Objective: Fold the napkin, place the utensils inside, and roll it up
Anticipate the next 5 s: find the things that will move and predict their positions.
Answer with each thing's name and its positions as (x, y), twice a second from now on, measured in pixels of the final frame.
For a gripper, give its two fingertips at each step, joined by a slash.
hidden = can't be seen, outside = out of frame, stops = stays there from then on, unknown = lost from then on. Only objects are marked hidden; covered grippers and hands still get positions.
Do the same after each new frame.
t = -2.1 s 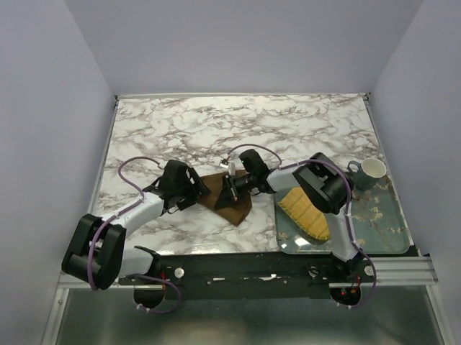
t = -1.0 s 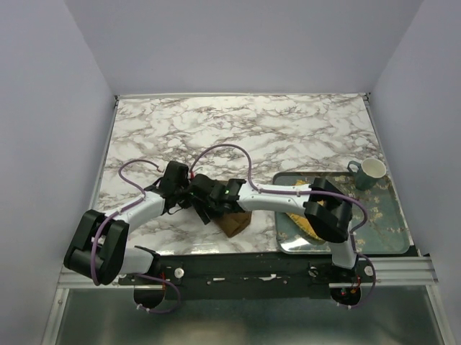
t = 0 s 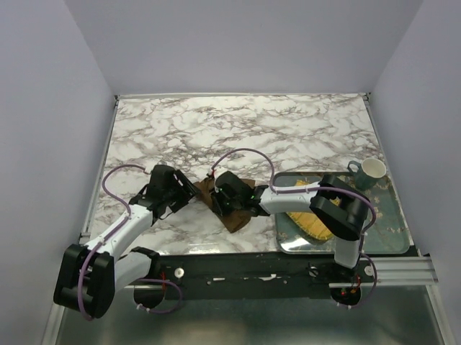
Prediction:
robot's left gripper: (188, 201)/(200, 190) (193, 204)/(206, 194) stops
robot's right gripper: (214, 209)/(217, 207) (209, 211)/(210, 210) (209, 211)/(213, 208) (209, 214)/(223, 204) (204, 217)/(219, 205) (213, 213)/(217, 210) (213, 209)/(215, 207) (215, 209)/(217, 208) (215, 210)/(227, 201) (209, 212)/(223, 199) (215, 211)/(219, 208)

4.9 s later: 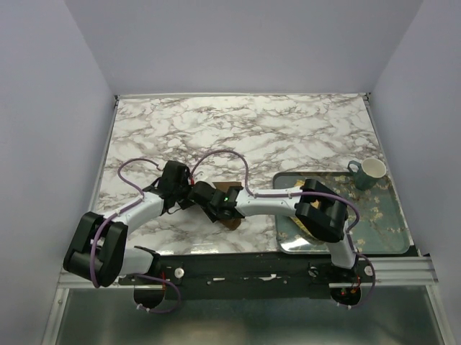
robot's right gripper: (213, 212)/(218, 208) (216, 204)/(220, 203) (217, 210)/(219, 209) (217, 209)/(228, 202) (210, 213)/(224, 200) (215, 213)/(222, 208) (217, 203)/(222, 202) (216, 208)/(221, 207) (220, 203)/(234, 195) (207, 206)/(221, 195) (210, 209)/(220, 202)

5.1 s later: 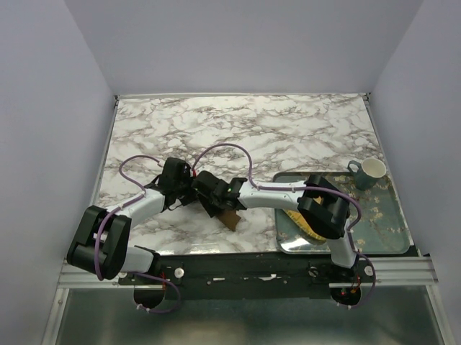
robot's right gripper: (211, 209)/(219, 203) (215, 203)/(220, 201) (217, 204)/(219, 203) (219, 205)/(227, 200) (214, 212)/(229, 201) (216, 210)/(225, 203) (216, 207)/(221, 205) (221, 204)/(225, 204) (226, 201)/(237, 197) (220, 206)/(236, 194) (221, 207)/(232, 198)

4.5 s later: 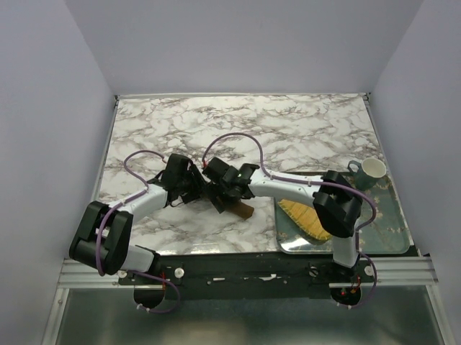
robot's left gripper: (199, 195)/(210, 188) (198, 195)/(209, 187) (194, 191)/(208, 181) (198, 192)/(212, 182) (200, 191)/(211, 184) (201, 190)/(210, 184) (204, 190)/(212, 184) (204, 189)/(213, 183) (198, 186)/(211, 177) (203, 183)/(216, 174) (204, 185)/(213, 179)
robot's right gripper: (220, 206)/(236, 194) (221, 207)/(232, 198) (222, 204)/(230, 200) (223, 203)/(227, 203) (224, 203)/(231, 202) (223, 206)/(239, 195) (222, 206)/(237, 191) (223, 202)/(233, 193) (226, 196)/(234, 192) (224, 200)/(229, 199) (225, 199)/(238, 195)

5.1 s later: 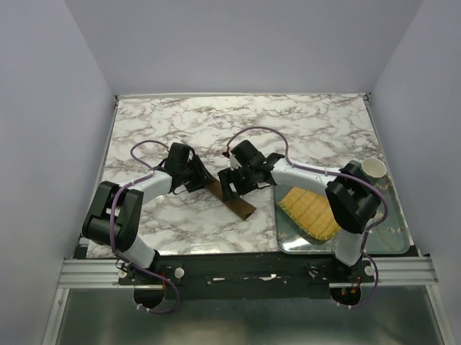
robot's right gripper: (224, 200)/(239, 193) (216, 206)/(231, 192) (225, 201)/(235, 192) (230, 196)/(236, 192) (225, 200)/(230, 198) (225, 200)/(232, 198) (220, 202)/(236, 191) (222, 201)/(236, 189) (227, 200)/(233, 194) (229, 194)/(233, 193) (227, 199)/(231, 198)

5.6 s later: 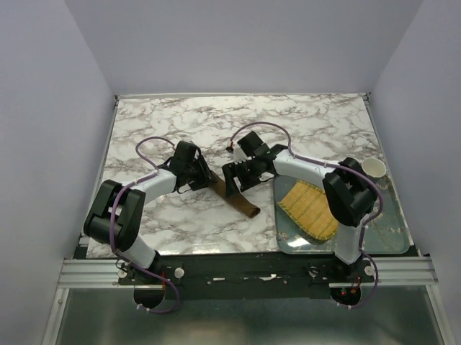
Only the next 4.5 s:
robot's left gripper: (208, 184)/(216, 180) (208, 184)/(216, 180) (208, 184)/(216, 180) (204, 181)/(218, 174) (209, 183)/(223, 176) (212, 183)/(220, 179) (212, 183)/(220, 179) (212, 183)/(220, 179) (205, 183)/(219, 176) (207, 180)/(222, 172)

